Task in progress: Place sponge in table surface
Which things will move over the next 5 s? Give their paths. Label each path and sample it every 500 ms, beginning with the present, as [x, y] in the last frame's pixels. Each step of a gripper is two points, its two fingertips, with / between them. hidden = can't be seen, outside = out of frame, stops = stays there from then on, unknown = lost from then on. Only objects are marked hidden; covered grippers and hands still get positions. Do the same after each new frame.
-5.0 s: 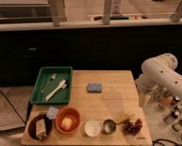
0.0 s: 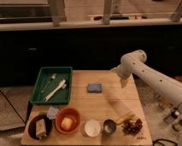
robot's right gripper: [122, 87]/[112, 73] [122, 86]/[111, 72] [122, 85]/[110, 71] [123, 86]/[111, 73] [123, 87]/[110, 75] [123, 87]/[110, 77] [124, 87]/[110, 78] [125, 87]/[110, 78] [126, 87]/[111, 79] [120, 87]/[106, 78] [110, 89]/[99, 77]

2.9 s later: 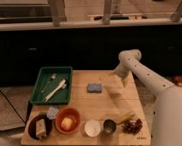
blue sponge: [94, 88] [94, 88] [94, 88] [94, 88] [94, 88] [94, 88] [94, 88] [94, 88] [94, 88] [95, 88] [97, 85]
robot's right gripper: [124, 87]/[110, 77] [125, 87]/[110, 78] [126, 87]/[111, 79] [122, 87]/[108, 78] [112, 88]/[100, 76] [104, 92]/[96, 79] [99, 94]/[92, 80] [97, 96]/[91, 83] [96, 94]/[92, 86] [95, 90]/[94, 89] [96, 87]/[96, 87]

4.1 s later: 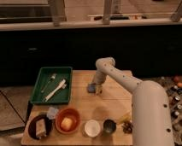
blue sponge: [94, 88] [95, 88] [97, 83] [98, 82] [97, 83] [95, 86] [93, 93] [91, 97] stops
robot's right gripper: [95, 93]/[93, 87] [95, 90]/[94, 89] [97, 86]/[96, 85] [98, 80]/[98, 79] [96, 81]/[95, 80] [95, 87]/[93, 87] [92, 94]/[91, 94] [90, 98]/[89, 98] [89, 100]/[88, 100] [94, 101]/[83, 99] [98, 100]/[80, 98]

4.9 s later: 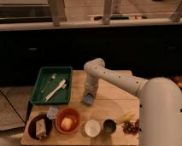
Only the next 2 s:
robot's right gripper: [98, 100]/[80, 98] [98, 99]/[80, 97] [99, 99]/[81, 96] [99, 98]/[82, 95] [100, 97]/[82, 94]

